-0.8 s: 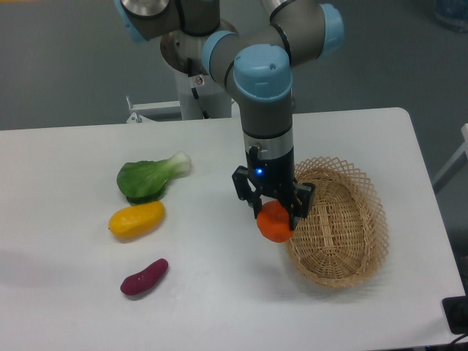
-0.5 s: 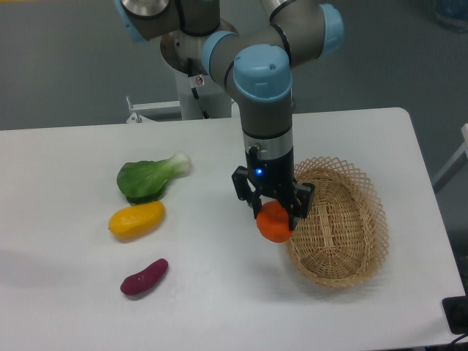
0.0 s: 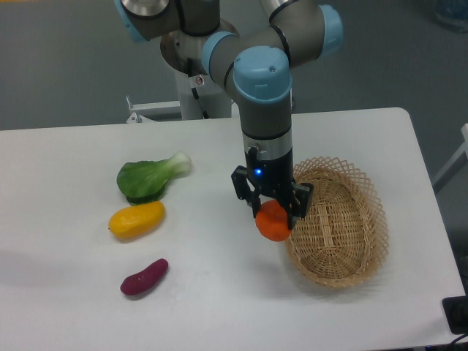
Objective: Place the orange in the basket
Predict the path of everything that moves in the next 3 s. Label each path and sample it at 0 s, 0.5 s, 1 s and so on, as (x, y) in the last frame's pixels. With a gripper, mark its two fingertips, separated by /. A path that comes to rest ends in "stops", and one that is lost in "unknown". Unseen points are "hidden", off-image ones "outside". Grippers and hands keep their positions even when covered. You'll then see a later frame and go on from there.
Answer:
orange: (274, 221) (295, 208) (318, 199) (335, 206) (317, 215) stops
gripper: (290, 226)/(261, 217) (288, 218)/(261, 208) (338, 198)/(313, 187) (354, 211)/(327, 205) (328, 216)/(302, 211) (338, 217)/(299, 208) (358, 218)/(316, 211)

